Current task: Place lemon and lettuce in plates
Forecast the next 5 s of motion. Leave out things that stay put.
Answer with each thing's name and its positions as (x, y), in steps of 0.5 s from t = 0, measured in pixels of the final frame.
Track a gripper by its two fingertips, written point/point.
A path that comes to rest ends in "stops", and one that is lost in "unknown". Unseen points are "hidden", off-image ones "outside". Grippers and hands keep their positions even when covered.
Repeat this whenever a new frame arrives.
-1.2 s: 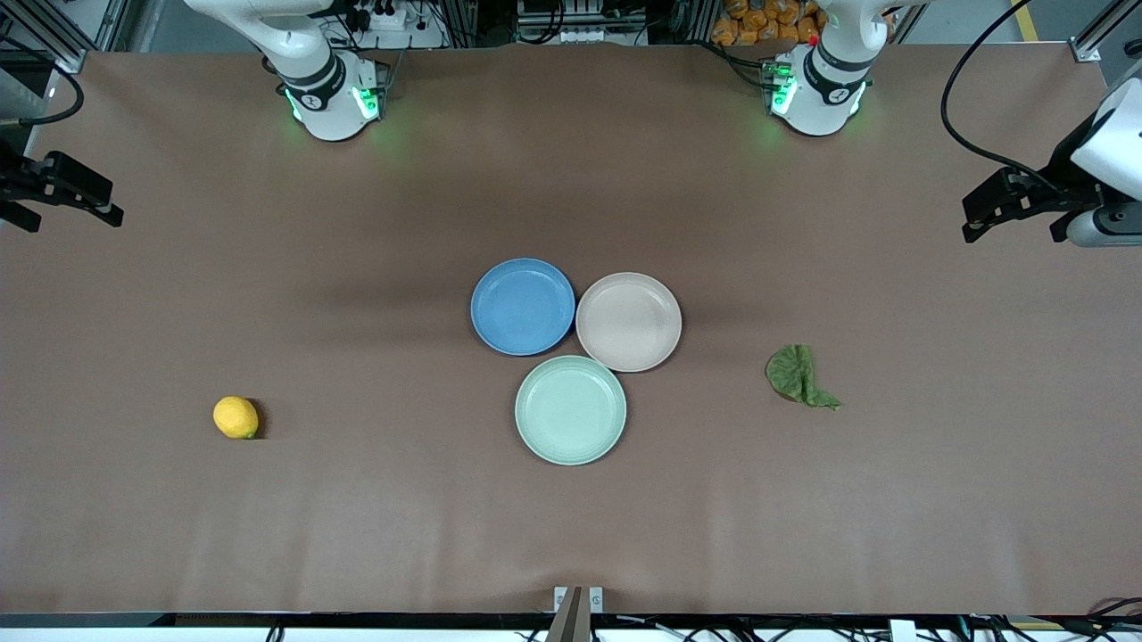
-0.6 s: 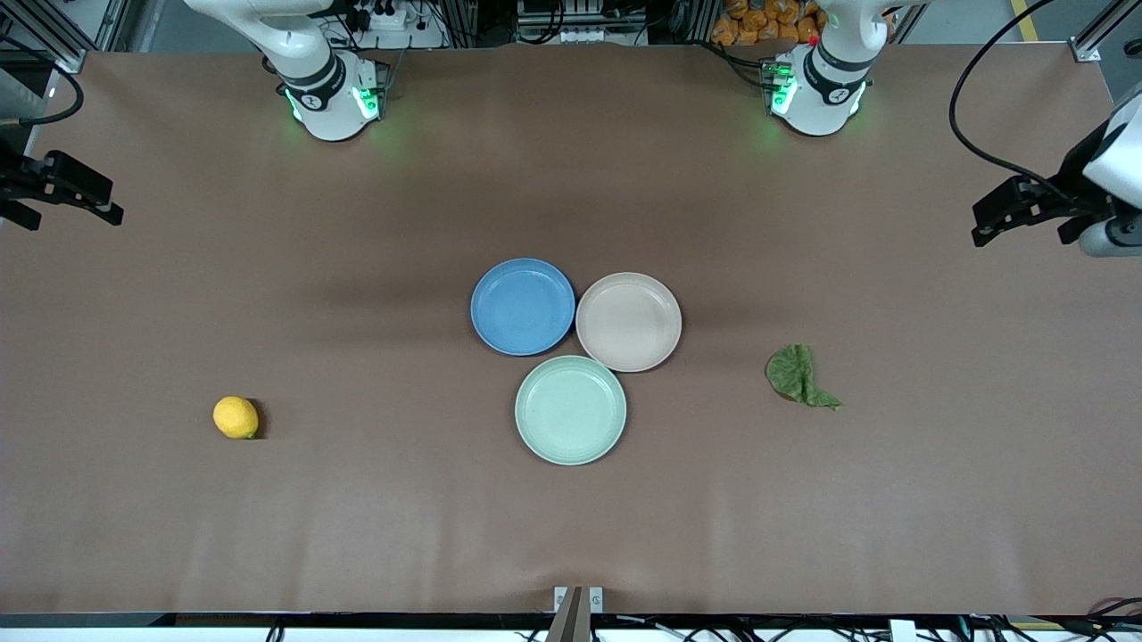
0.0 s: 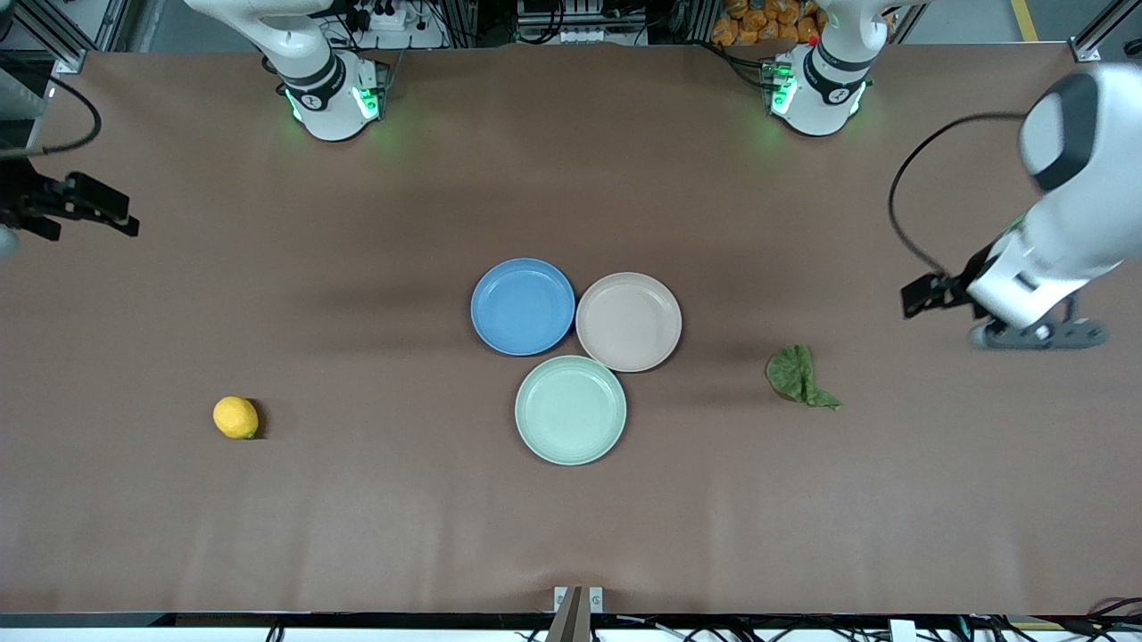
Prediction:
green lettuce leaf: (799, 376) (799, 376) (799, 376) (798, 376) (788, 375) (747, 361) (680, 332) (646, 314) (635, 310) stops
robot's left gripper: (909, 313)/(972, 313) (828, 354)/(877, 353) (790, 367)/(832, 368) (786, 369)/(809, 371) (792, 370)/(792, 370) (739, 346)/(740, 346) (665, 311)/(666, 311) (634, 295)/(641, 293) (618, 317)/(657, 306) (705, 326)/(762, 314) (825, 316)/(890, 303)
robot's right gripper: (63, 234)/(135, 230) (111, 272)/(174, 270) (142, 303)/(199, 302) (172, 325)/(224, 322) (183, 353)/(231, 345) (186, 394)/(232, 367) (202, 425)/(244, 390) (199, 431)/(239, 396) (207, 435)/(247, 400) (224, 430)/(252, 407) (227, 427)/(254, 407)

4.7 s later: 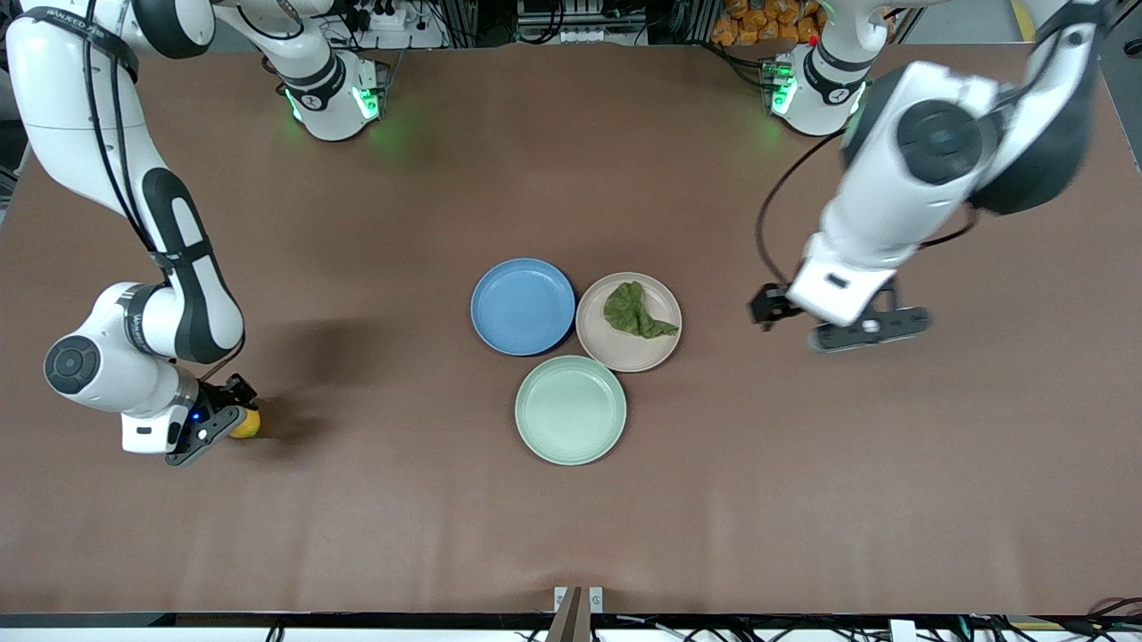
yellow lemon: (239, 417) (245, 411) (263, 398) (323, 370) (392, 338) (454, 317) (486, 310) (496, 307) stops
robot's left gripper: (765, 325)/(826, 313) (855, 296)/(923, 281) (928, 277)/(1005, 266) (941, 275)/(1018, 264) (944, 273)/(1023, 267) (932, 259)/(1005, 261) (942, 252)/(1016, 253) stops
robot's right gripper: (225, 429)/(252, 408) (231, 418)/(259, 399) (249, 402)/(278, 387) (303, 369)/(335, 361) (379, 338)/(411, 335) (440, 308)/(472, 306) (470, 302)/(502, 303) (485, 305)/(525, 310) (455, 335)/(501, 344) (373, 369)/(418, 384) (297, 382)/(343, 394)

